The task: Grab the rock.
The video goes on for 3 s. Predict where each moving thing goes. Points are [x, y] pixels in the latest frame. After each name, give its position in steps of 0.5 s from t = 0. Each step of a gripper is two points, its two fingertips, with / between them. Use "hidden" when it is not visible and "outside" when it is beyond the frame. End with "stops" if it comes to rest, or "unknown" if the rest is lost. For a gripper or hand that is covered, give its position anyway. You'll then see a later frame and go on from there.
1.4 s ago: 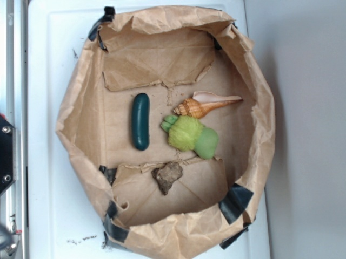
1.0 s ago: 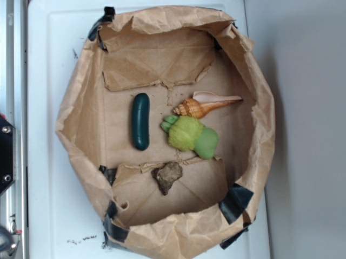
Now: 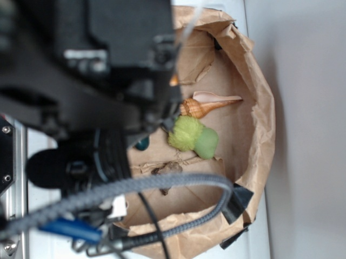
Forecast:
black robot gripper: [138, 67]/[138, 119] [183, 76]/[176, 125] [170, 111]/[168, 159] [169, 115]/[167, 162] [205, 90]/[191, 136] [212, 100]/[202, 145] [197, 132]/[194, 177]

